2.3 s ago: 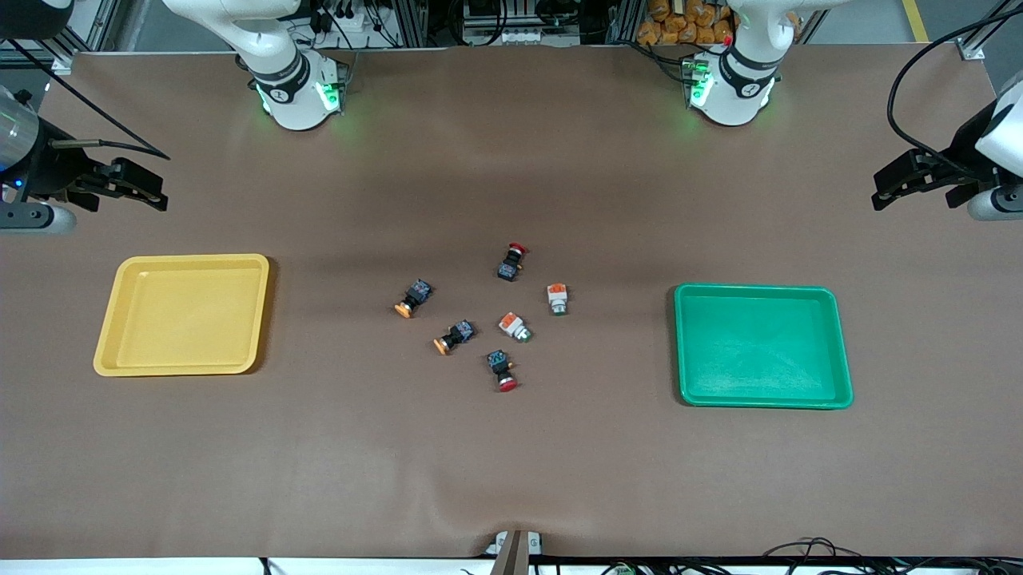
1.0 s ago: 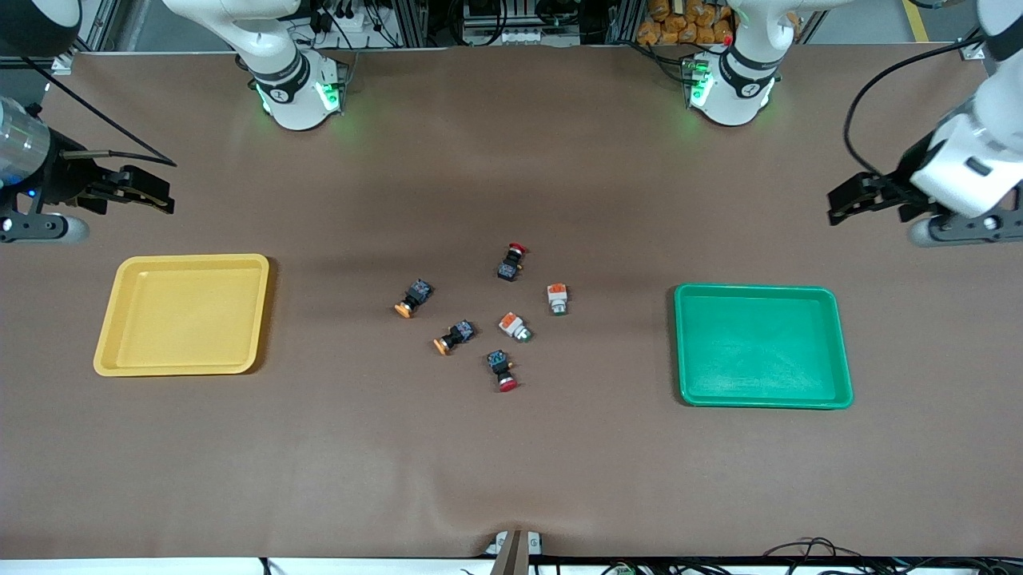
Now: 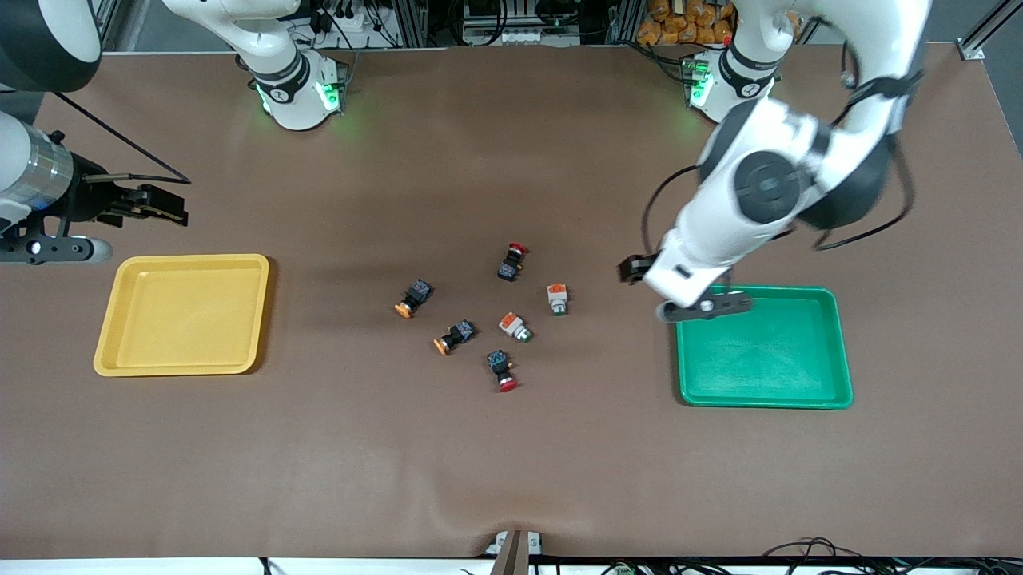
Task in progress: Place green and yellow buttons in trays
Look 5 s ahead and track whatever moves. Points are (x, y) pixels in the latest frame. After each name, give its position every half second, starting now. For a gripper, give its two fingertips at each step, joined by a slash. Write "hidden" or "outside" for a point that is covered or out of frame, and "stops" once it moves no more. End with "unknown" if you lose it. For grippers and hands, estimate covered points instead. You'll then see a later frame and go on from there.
black button with yellow cap: (412, 297) (412, 297) (412, 297) (412, 297) (412, 297) (412, 297) (412, 297) (364, 292) (246, 286) (177, 295) (174, 302)
white-orange button with green cap: (556, 297) (556, 297) hidden hidden hidden hidden hidden (671, 325) (726, 332) (771, 342) (784, 348)
robot's left gripper: (630, 282)/(681, 275) (566, 302)/(611, 293) (545, 302)/(587, 296) (536, 301)/(577, 296) (538, 297)/(566, 294) (552, 306)/(569, 303) (615, 330)/(634, 327) (671, 329)/(691, 325) (733, 332)/(752, 326) (767, 345)/(785, 338) (778, 350)/(795, 344)
robot's right gripper: (124, 221)/(184, 220) (139, 238)/(198, 236) (193, 267)/(243, 271) (296, 293)/(339, 312) (359, 298)/(394, 323) (388, 289)/(421, 313) (409, 294)/(426, 306) (382, 288)/(398, 298) (229, 284)/(248, 288) (166, 296)/(183, 296) (163, 303)/(185, 301)

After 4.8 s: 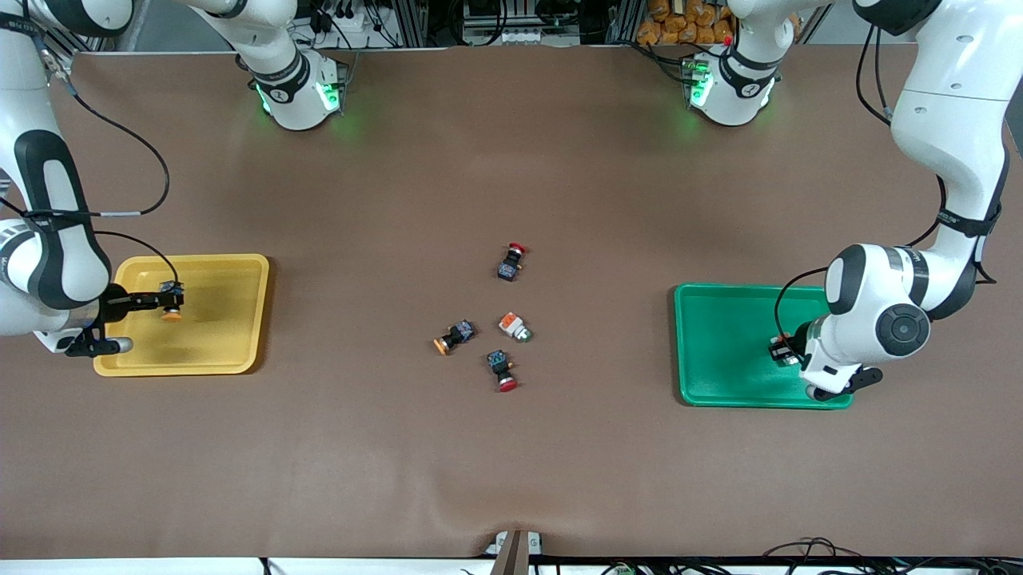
black button with yellow cap: (454, 335) (454, 335) (454, 335) (454, 335) (454, 335) (454, 335) (454, 335) (439, 333) (399, 325) (358, 317) (262, 310)
robot's left gripper: (776, 349)/(793, 343) (774, 354)/(803, 342) (785, 349)/(829, 334) (738, 340)/(785, 327) (639, 330)/(682, 312) (566, 342)/(603, 320) (526, 340)/(560, 316) (505, 340)/(537, 315) (503, 336)/(533, 310) (504, 332)/(527, 313) (507, 332)/(520, 321)
robot's right gripper: (166, 300)/(181, 299) (148, 297)/(181, 296) (187, 296)/(222, 304) (248, 301)/(283, 317) (317, 315)/(353, 339) (379, 334)/(407, 365) (414, 334)/(437, 368) (434, 330)/(454, 357) (436, 337)/(446, 351) (348, 322)/(361, 336) (248, 320)/(265, 328)

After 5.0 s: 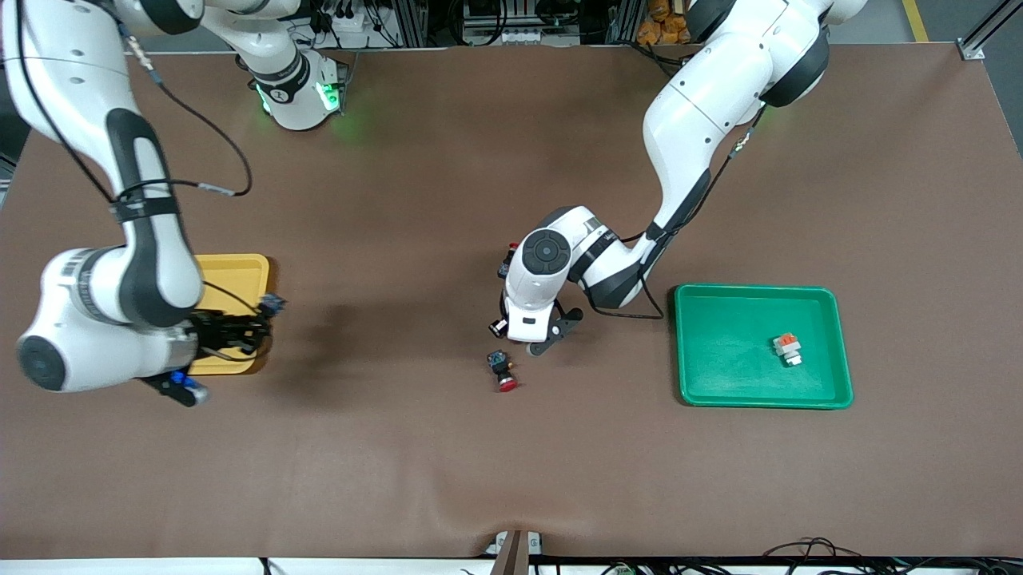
black button with yellow cap: (265, 310) (194, 306) (198, 313) (208, 320) stops
white-orange button with green cap: hidden hidden hidden hidden (728, 336) (756, 340) (750, 342) stops
robot's left gripper: (507, 331)/(520, 320) (524, 344)/(537, 332) (584, 349)/(599, 337) (672, 344)/(689, 334) (718, 341)/(735, 330) (746, 347)/(761, 335) (742, 346)/(756, 335) (736, 352)/(765, 329) (750, 357)/(784, 330) (775, 354)/(814, 324) (794, 332)/(840, 301)
robot's right gripper: (253, 319)/(269, 328) (165, 318)/(183, 320) (188, 324)/(205, 325) (183, 330)/(220, 332) (151, 329)/(197, 324) (75, 253)/(133, 241) (17, 190)/(87, 186) outside/(70, 168) outside/(62, 153) outside/(61, 153) outside/(70, 153)

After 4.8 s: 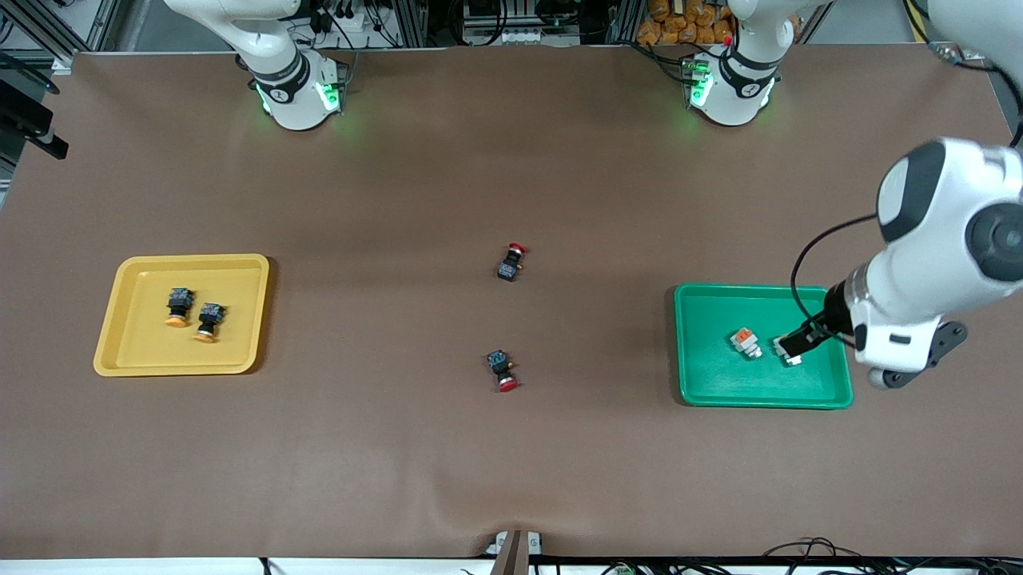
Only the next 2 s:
robot's left gripper: (788, 346)/(830, 314) (807, 307)/(859, 278) (865, 253)/(929, 237) (875, 203)/(937, 187) (871, 176)/(934, 162)
robot's right gripper: outside/(64, 153) (3, 161)/(76, 153) (38, 197)/(107, 188) (62, 201)/(129, 193) (64, 202)/(131, 193)

